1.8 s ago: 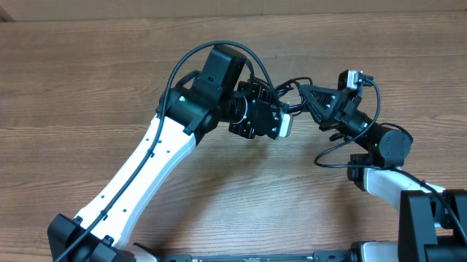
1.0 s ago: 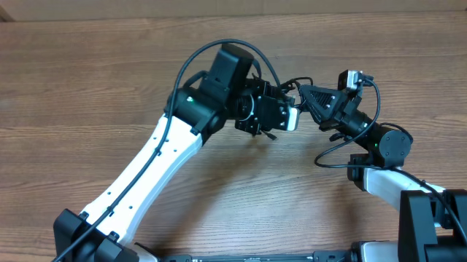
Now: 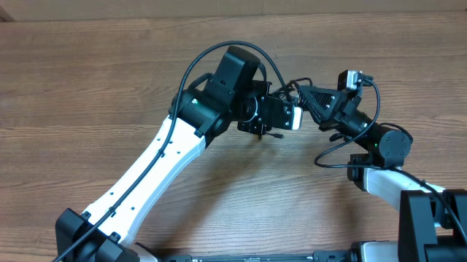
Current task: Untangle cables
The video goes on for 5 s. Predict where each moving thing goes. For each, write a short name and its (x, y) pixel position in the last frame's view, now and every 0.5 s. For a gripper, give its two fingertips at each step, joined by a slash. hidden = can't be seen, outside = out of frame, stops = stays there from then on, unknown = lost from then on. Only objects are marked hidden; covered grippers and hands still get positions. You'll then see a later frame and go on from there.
tangled black cables: (285, 106) (284, 106) (283, 106) (282, 107) (281, 108) (278, 114) (278, 123) (280, 122) (281, 124) (282, 127) (284, 127)
robot's left gripper: (282, 107)/(282, 108) (281, 108)/(281, 108) (277, 106)/(277, 106) (276, 105)/(276, 105) (275, 104)/(275, 105) (271, 108)/(271, 109) (273, 120)/(274, 120) (272, 115)/(272, 115) (275, 112)/(275, 113) (278, 117)/(278, 117) (282, 119)/(282, 119)
robot's right gripper: (302, 89)/(301, 89) (301, 89)/(301, 89) (303, 88)/(303, 88) (305, 87)/(305, 88) (309, 85)/(305, 90) (314, 82)/(308, 91) (309, 88)/(311, 86) (305, 94)/(310, 87) (301, 115)/(305, 92) stops

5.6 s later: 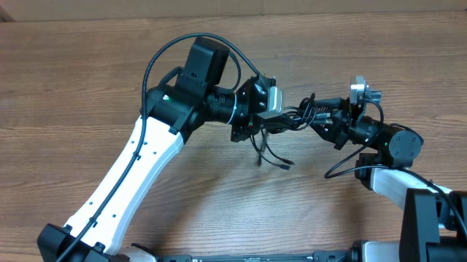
tangled black cables: (287, 127) (286, 130) (286, 132) (287, 130) (286, 129) (279, 127) (270, 126) (262, 126) (256, 124) (251, 122) (252, 114)
robot's left gripper: (289, 122)/(289, 123) (289, 124)/(289, 124) (288, 125)/(288, 125) (293, 124)/(293, 125) (287, 117)/(287, 118) (273, 105)/(274, 106) (262, 100)/(262, 100) (255, 96)/(255, 96) (246, 91)/(246, 91) (254, 95)/(254, 95) (260, 89)/(260, 89)
robot's right gripper: (301, 110)/(302, 104) (300, 114)/(303, 99) (301, 111)/(303, 100) (302, 107)/(302, 103) (302, 106)/(302, 104) (302, 106)/(302, 105) (302, 106)/(302, 105) (302, 106)/(302, 105) (302, 106)/(302, 104) (302, 110)/(305, 96) (301, 110)/(306, 92)

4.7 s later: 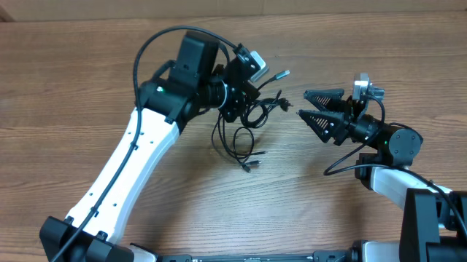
tangled black cables: (250, 121) (254, 109) (259, 100) (267, 96) (275, 92) (282, 92) (289, 95) (296, 97) stops
robot's left gripper: (257, 93)/(257, 93) (260, 85)/(260, 86) (263, 70)/(264, 70) (268, 51)/(268, 52) (279, 53)/(279, 53) (295, 58)/(295, 58) (305, 68)/(305, 68) (306, 70)/(306, 70) (303, 66)/(304, 69) (263, 60)/(286, 80) (271, 62)/(286, 88)
robot's right gripper: (302, 110)/(306, 92) (301, 109)/(306, 92) (302, 109)/(306, 91) (302, 110)/(307, 88) (307, 99)/(309, 86) (303, 99)/(303, 86) (305, 97)/(304, 85) (304, 90)/(304, 89) stops

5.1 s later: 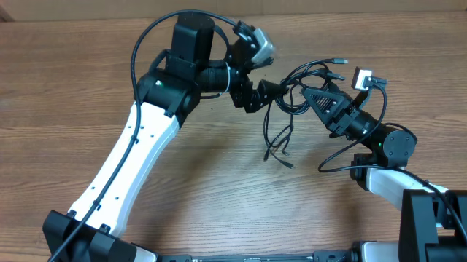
tangled black cables: (298, 99) (298, 99) (298, 99) (298, 99) (298, 99) (298, 99) (298, 99) (297, 97) (295, 94) (287, 86) (277, 98)
robot's left gripper: (274, 63)/(288, 91) (284, 67)/(294, 97) (286, 73)/(294, 94) (288, 71)/(294, 90) (289, 74)/(294, 88) (291, 80)/(291, 81) (290, 78)/(290, 79) (289, 73)/(289, 74) (287, 71)/(287, 71) (275, 63)/(276, 63) (269, 79)/(269, 79)

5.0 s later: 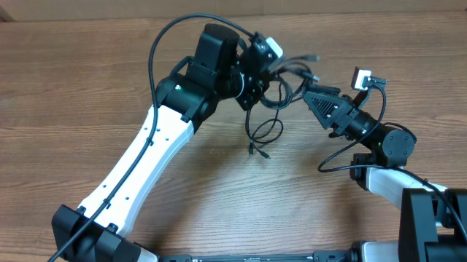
tangled black cables: (277, 98) (276, 106) (275, 114) (277, 114) (278, 106) (277, 102) (275, 94) (270, 88) (264, 86) (259, 86) (265, 96)
robot's left gripper: (269, 79)/(269, 79) (272, 91)/(272, 91) (278, 100)/(278, 100) (279, 100)/(279, 101) (282, 85)/(282, 85) (273, 74)/(274, 74) (262, 67)/(263, 67) (253, 61)/(253, 62) (249, 61)/(250, 61) (250, 61)/(250, 61) (262, 88)/(262, 88)
robot's right gripper: (305, 93)/(304, 86) (303, 94)/(304, 86) (302, 95)/(304, 85) (301, 95)/(304, 85) (298, 106)/(302, 90) (296, 112)/(299, 94) stops

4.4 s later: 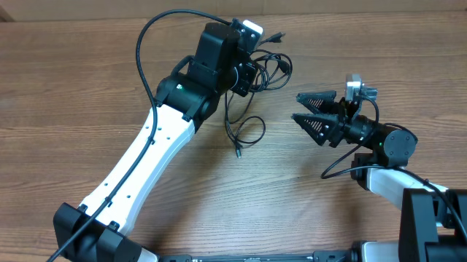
tangled black cables: (258, 84) (264, 94) (270, 104) (274, 110) (273, 102) (269, 93) (262, 86) (262, 87) (264, 88) (265, 87) (267, 83)
robot's left gripper: (246, 59)/(247, 59) (260, 86)/(261, 86) (275, 95)/(275, 95) (279, 83)/(279, 83) (267, 73)/(267, 73) (258, 66)/(258, 66) (246, 59)/(246, 60) (248, 60)/(248, 60) (251, 62)/(251, 62) (254, 65)/(254, 65) (253, 58)/(254, 58)
robot's right gripper: (295, 114)/(298, 96) (295, 113)/(298, 96) (295, 113)/(298, 96) (296, 112)/(299, 95) (295, 111)/(298, 94) (293, 113)/(295, 96) (292, 113)/(294, 96) (291, 116)/(295, 92) (292, 116)/(296, 90) (315, 98)/(321, 81) (311, 99)/(313, 84)

